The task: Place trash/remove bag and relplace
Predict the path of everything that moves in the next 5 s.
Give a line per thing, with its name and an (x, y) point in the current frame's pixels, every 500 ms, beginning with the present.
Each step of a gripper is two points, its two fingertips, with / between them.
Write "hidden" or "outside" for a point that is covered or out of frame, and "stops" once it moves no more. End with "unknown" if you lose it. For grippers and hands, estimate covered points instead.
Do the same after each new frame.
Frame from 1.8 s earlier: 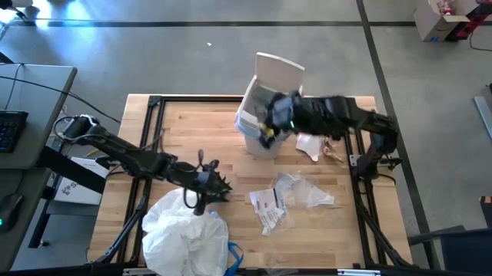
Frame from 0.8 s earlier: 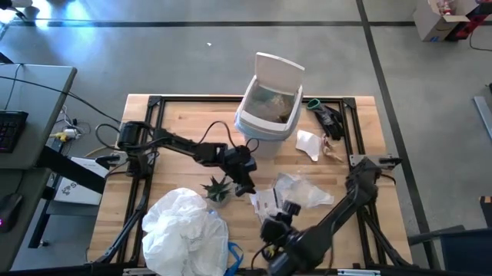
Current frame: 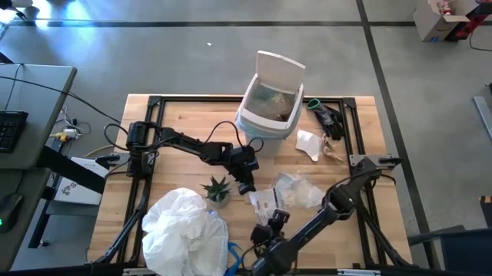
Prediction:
printed paper with black stripe: (266, 202) (264, 199) (264, 199) (263, 201) (263, 200) (265, 169) (267, 137) (270, 107) (274, 90) (273, 97) (271, 103)
robot's left gripper: (253, 185)/(255, 190) (253, 182)/(255, 188) (256, 185)/(258, 190) (256, 197)/(256, 200) (256, 198)/(256, 198) (258, 186)/(258, 186) (257, 160)/(257, 160) (254, 111)/(254, 111) (259, 98)/(259, 98) (258, 97)/(259, 100) (246, 101)/(247, 109)
robot's right gripper: (267, 224)/(270, 219) (259, 217)/(261, 212) (259, 218)/(261, 213) (260, 218)/(262, 213) (262, 217)/(264, 212) (264, 218)/(266, 213) (263, 217)/(266, 213) stops

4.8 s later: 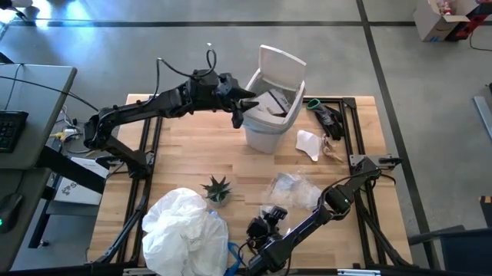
robot's left gripper: (256, 96)/(258, 103) (219, 127)/(219, 134) (207, 160)/(207, 164) (211, 171)/(210, 175) stops
robot's right gripper: (260, 215)/(264, 211) (257, 211)/(261, 206) (261, 191)/(265, 185) (275, 225)/(278, 218) (279, 263)/(281, 257) (285, 264)/(287, 257) (284, 263)/(285, 258) (285, 252)/(285, 252) (282, 242)/(282, 242) (284, 253)/(289, 246) (287, 253)/(292, 247)

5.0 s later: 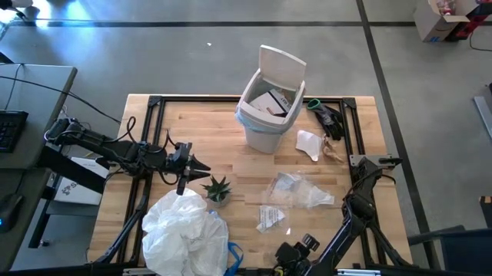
crinkled clear plastic wrapper: hidden hidden hidden hidden (278, 263) (273, 245) (263, 175) (261, 127) (263, 100) (265, 103) (266, 104)
robot's right gripper: (287, 253)/(292, 247) (284, 255)/(289, 249) (280, 257)/(289, 249) (280, 256)/(284, 252) (283, 249)/(283, 249) (274, 234)/(274, 234) (258, 176)/(258, 176) (257, 104)/(257, 104) (267, 96)/(267, 96) (268, 100)/(271, 99) (263, 103)/(270, 97)

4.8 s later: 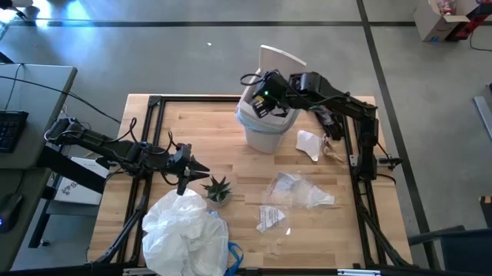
small transparent plastic film: (273, 245) (273, 245) (273, 245) (273, 245) (273, 245) (272, 244) (270, 223) (267, 151) (266, 94) (268, 94) (271, 96)
robot's left gripper: (210, 172)/(209, 175) (210, 173)/(210, 176) (214, 176)/(214, 180) (217, 180)/(217, 184) stops
robot's right gripper: (265, 99)/(273, 95) (268, 136)/(274, 130) (271, 216)/(276, 207) (265, 256)/(267, 247) (267, 256)/(269, 246) (270, 250)/(271, 249) (265, 235)/(265, 235) (269, 137)/(269, 137) (269, 93)/(269, 93) (273, 100)/(275, 99) (269, 99)/(276, 94)

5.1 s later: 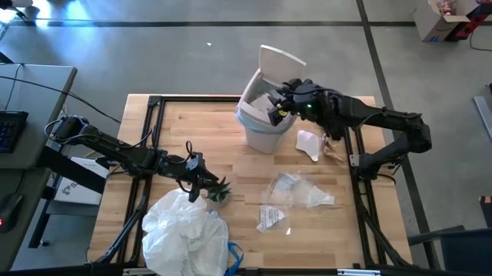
clear bag with white label: (274, 219) (274, 219) (274, 219) (274, 219) (273, 219) (273, 218) (271, 217) (264, 192) (259, 165) (259, 135) (260, 105)
robot's right gripper: (268, 98)/(275, 92) (273, 151)/(276, 142) (271, 207)/(274, 198) (271, 223)/(276, 215) (273, 225)/(277, 217) (273, 226)/(277, 220) (274, 227)/(274, 227) (268, 208)/(268, 208) (264, 148)/(264, 148) (277, 98)/(277, 98) (276, 103)/(276, 103)

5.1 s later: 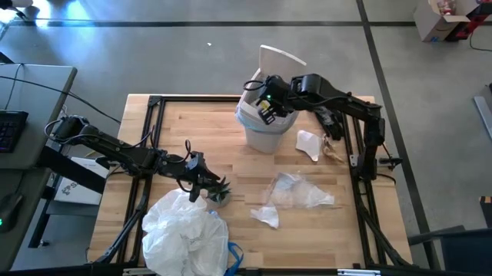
crumpled white paper scrap: (265, 215) (265, 215) (265, 215) (265, 215) (265, 215) (265, 215) hidden hidden (265, 221) (262, 224) (261, 227)
robot's right gripper: (275, 104)/(276, 104) (272, 104)/(278, 99) (273, 111)/(279, 105) (267, 192)/(272, 185) (256, 214)/(260, 208) (260, 215)/(263, 210) (260, 215)/(260, 215) (259, 208)/(260, 208) (264, 204)/(269, 198) (266, 205)/(271, 200) (268, 205)/(268, 205)

